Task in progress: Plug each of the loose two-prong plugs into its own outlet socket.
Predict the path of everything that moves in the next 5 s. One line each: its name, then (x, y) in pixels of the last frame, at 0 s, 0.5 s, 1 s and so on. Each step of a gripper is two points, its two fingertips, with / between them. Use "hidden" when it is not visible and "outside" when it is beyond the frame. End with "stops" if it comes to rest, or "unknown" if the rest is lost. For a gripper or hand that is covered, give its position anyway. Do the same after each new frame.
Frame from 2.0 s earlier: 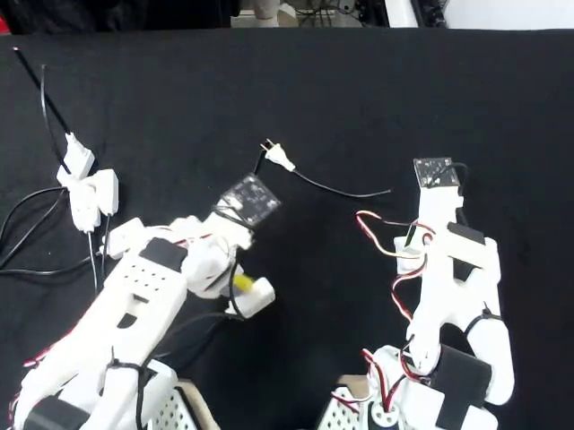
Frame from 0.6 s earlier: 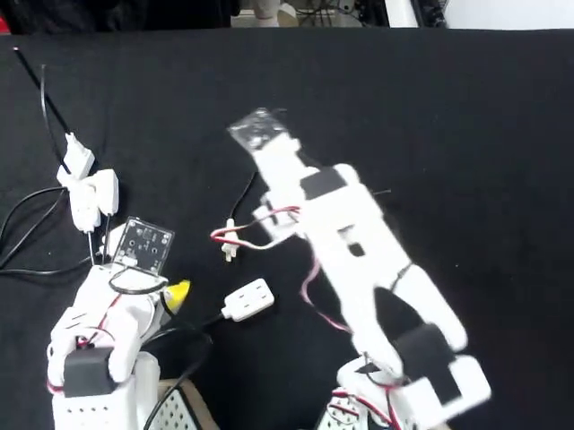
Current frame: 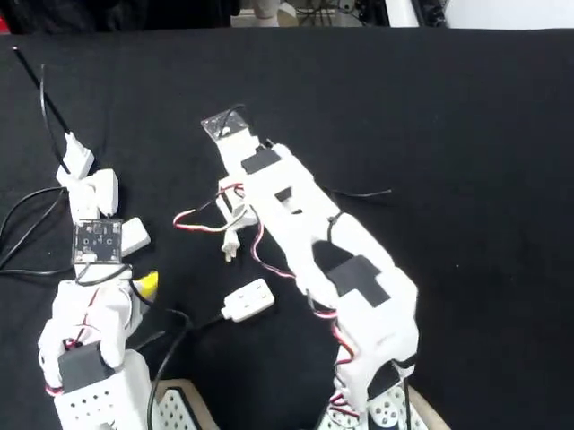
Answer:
white two-prong plug with black cord: (231, 240) (231, 240) (232, 241) hidden (246, 236) hidden hidden hidden (335, 277) stops
left gripper: (157, 271)/(112, 262) (161, 275)/(115, 263) (161, 274)/(115, 263) (162, 274)/(116, 263) (161, 271)/(115, 261) (170, 243)/(121, 231) (182, 227)/(129, 217) (187, 220)/(132, 211) (187, 220)/(132, 211) (184, 220)/(130, 211) (181, 219)/(127, 211)
right gripper: (233, 208)/(256, 195) (215, 228)/(239, 215) (219, 240)/(243, 228) (226, 249)/(245, 238) (235, 240)/(253, 229) (247, 221)/(264, 209) (295, 250)/(311, 238) (321, 280)/(338, 269) (325, 281)/(343, 271) stops

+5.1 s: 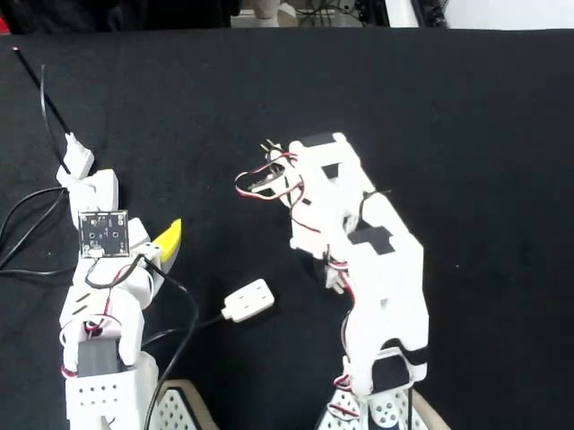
white two-prong plug with black cord: (335, 277) hidden hidden hidden hidden hidden (380, 214) hidden hidden hidden hidden
white outlet socket with black cord: (248, 300) (248, 300) (248, 300) (248, 300) (248, 300) (248, 300) (248, 300) (248, 300) (248, 300) (255, 291) (266, 276)
left gripper: (180, 219)/(126, 211) (199, 222)/(148, 213) (217, 225)/(170, 214) (235, 228)/(191, 215) (228, 235)/(183, 222) (221, 242)/(175, 228) (232, 271)/(197, 250) (246, 312)/(225, 280) (256, 322)/(240, 288) (267, 307)/(250, 278) (278, 289)/(261, 263)
right gripper: (325, 278)/(343, 271) (308, 281)/(324, 272) (291, 285)/(305, 273) (274, 288)/(285, 274) (275, 284)/(286, 269) (276, 279)/(287, 264) (339, 245)/(348, 229) (391, 216)/(401, 200) (398, 211)/(408, 195) (404, 211)/(414, 195) (414, 210)/(425, 195)

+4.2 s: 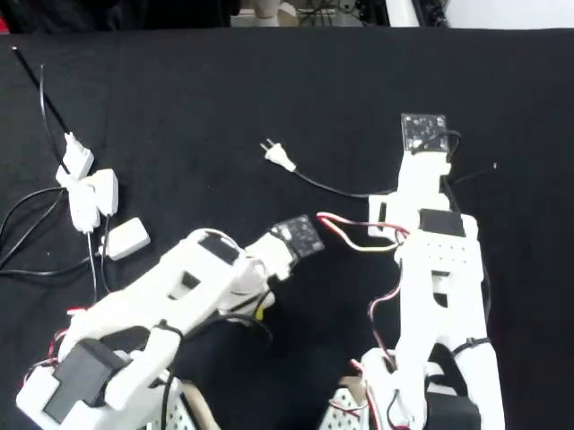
white outlet socket with black cord: (248, 300) (259, 285) (270, 270) (281, 254) stops
left gripper: (261, 318)/(244, 287) (271, 300)/(254, 272) (282, 282)/(265, 257) (292, 264)/(275, 243) (257, 263)/(235, 240) (222, 261)/(194, 238) (206, 269)/(176, 246) (195, 279)/(163, 256) (183, 289)/(150, 267) stops
right gripper: (398, 211)/(408, 195) (408, 211)/(419, 195) (419, 210)/(429, 195) (429, 210)/(439, 194) (389, 223)/(398, 207) (349, 236)/(356, 219) (327, 243)/(332, 226) (310, 249)/(311, 231) (292, 255)/(291, 237) (290, 258)/(287, 240) (291, 260)/(287, 241)

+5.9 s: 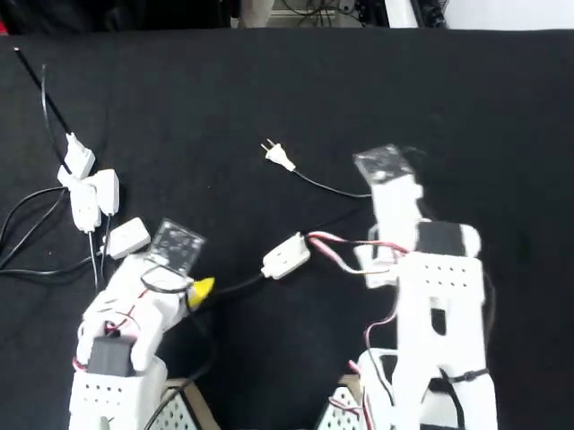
white outlet socket with black cord: (286, 257) (286, 257) (286, 257) (284, 255) hidden hidden hidden (84, 199) hidden hidden hidden
white outlet socket with black cord: (126, 238) (126, 238) (126, 238) (126, 238) hidden (126, 238) (126, 238) (126, 238) (126, 238) (126, 243) (127, 250)
white socket with inserted plug: (77, 159) (77, 159) (77, 159) (77, 159) (77, 159) (77, 159) (78, 151) (80, 142) stops
white socket with inserted plug: (104, 191) (104, 191) (104, 191) (104, 191) (104, 191) (104, 191) (106, 185) (109, 179) stops
white socket with inserted plug: (84, 206) (84, 206) (84, 206) (84, 206) (84, 206) (84, 206) hidden hidden (80, 191) hidden hidden
left gripper: (214, 279)/(179, 255) (267, 285)/(226, 242) (290, 292)/(263, 249) (286, 264)/(265, 240) (234, 238)/(212, 222) (136, 215)/(112, 204) (97, 204)/(64, 199) (119, 220)/(78, 218) (138, 276)/(100, 266) (141, 287)/(109, 271) (133, 266)/(109, 248)
right gripper: (368, 245)/(387, 228) (404, 246)/(424, 235) (401, 258)/(420, 248) stops

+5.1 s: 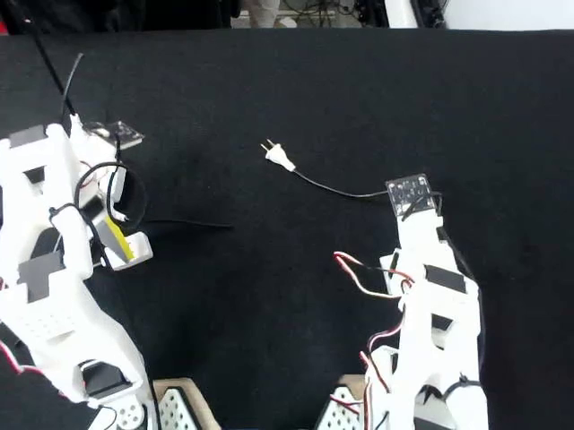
white outlet socket with black cord: (127, 252) (136, 247) (159, 237) hidden hidden hidden hidden hidden hidden (271, 273) (272, 271)
left gripper: (131, 262)/(109, 244) (149, 271)/(130, 236) (161, 262)/(151, 228) (218, 255)/(203, 228) (244, 281)/(217, 237) (269, 307)/(232, 245) (288, 320)/(250, 251) (303, 315)/(266, 251) (298, 311)/(268, 254) (284, 305)/(267, 259) (278, 297)/(266, 258)
right gripper: (399, 259)/(418, 249) (399, 259)/(418, 249) (399, 259)/(418, 249) (399, 259)/(418, 249) (405, 260)/(424, 251) (411, 261)/(429, 252) (417, 262)/(435, 254) (425, 263)/(444, 257) (438, 264)/(457, 258) (452, 265)/(471, 261) (456, 266)/(474, 262)

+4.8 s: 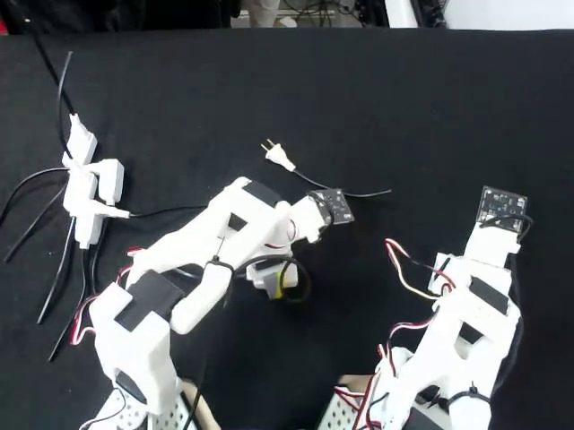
white outlet socket with black cord: (272, 275) (272, 266) (271, 259) (271, 255) (270, 251) (261, 249) (255, 247) (253, 243) (251, 237) stops
left gripper: (278, 298)/(267, 260) (279, 296)/(264, 255) (280, 290)/(263, 250) (282, 277)/(265, 244) (284, 265)/(266, 238) (274, 264)/(259, 235) (265, 267)/(251, 233) (260, 265)/(246, 230) (253, 263)/(238, 227) (205, 272)/(185, 243) (182, 286)/(158, 263)
right gripper: (456, 266)/(474, 262) (456, 266)/(474, 262) (456, 266)/(474, 262) (456, 266)/(474, 262) (456, 266)/(474, 262) (456, 266)/(474, 262) (456, 266)/(474, 262) (456, 266)/(474, 262) (456, 266)/(474, 262) (403, 235)/(421, 227) (327, 194)/(344, 182)

